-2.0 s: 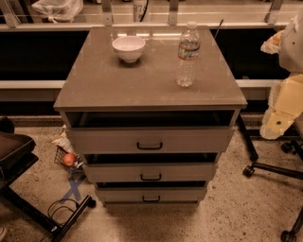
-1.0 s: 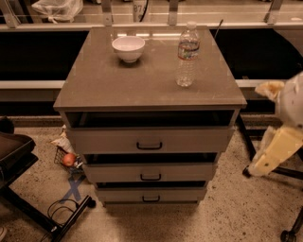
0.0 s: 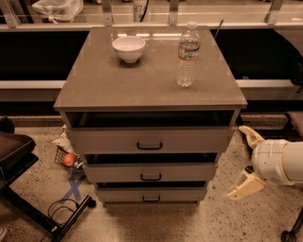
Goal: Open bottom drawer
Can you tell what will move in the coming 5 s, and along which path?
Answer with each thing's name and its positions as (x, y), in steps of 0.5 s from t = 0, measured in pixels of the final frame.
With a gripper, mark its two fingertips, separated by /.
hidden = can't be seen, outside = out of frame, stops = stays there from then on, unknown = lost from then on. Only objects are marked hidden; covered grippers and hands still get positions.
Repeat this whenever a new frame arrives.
robot gripper with yellow fingers: (239, 128)/(229, 197) (238, 131)/(223, 199) (231, 150)/(211, 211) (222, 166)/(200, 218) (211, 170)/(191, 217) (208, 172)/(188, 218) (205, 175)/(187, 218) (201, 180)/(185, 221) (196, 183)/(182, 222) (191, 186)/(179, 223) (187, 186)/(178, 223)

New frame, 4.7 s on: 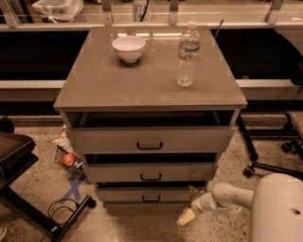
grey drawer with black handle: (151, 192) (151, 192) (151, 192) (151, 192) (151, 192) (151, 195) (150, 198) (150, 200) (151, 202) (151, 205) (151, 207)
robot gripper with yellow fingers: (189, 187)/(178, 224) (187, 185)/(177, 223) (185, 184)/(176, 221) (184, 183)/(175, 220) (183, 183)/(174, 218) (181, 189)/(175, 214) (178, 196)/(176, 210) (178, 201)/(177, 208) (178, 206)/(178, 214) (179, 211)/(178, 220) (179, 215)/(178, 224)

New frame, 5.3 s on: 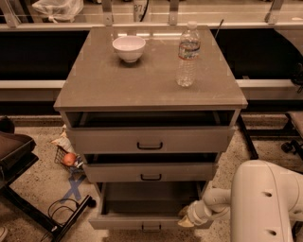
robot gripper with yellow fingers: (179, 215)/(178, 224) (182, 219)/(182, 228) (182, 220)/(182, 230) (182, 220)/(181, 231) (181, 218)/(181, 236) (186, 207)/(184, 240) (187, 203)/(184, 240) (185, 202)/(182, 231) (182, 205)/(180, 224) (179, 208)/(178, 217) (178, 210)/(178, 215)

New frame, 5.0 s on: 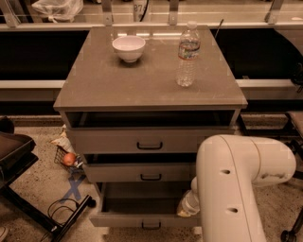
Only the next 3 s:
grey drawer with black handle: (151, 205) (151, 205) (151, 205) (151, 210) (151, 214) (151, 215) (151, 217)
robot gripper with yellow fingers: (178, 210)/(178, 215) (178, 205)/(177, 210) (177, 206)/(177, 210) (177, 212)/(177, 216) (178, 210)/(178, 223) (180, 203)/(178, 229) (181, 197)/(178, 236)

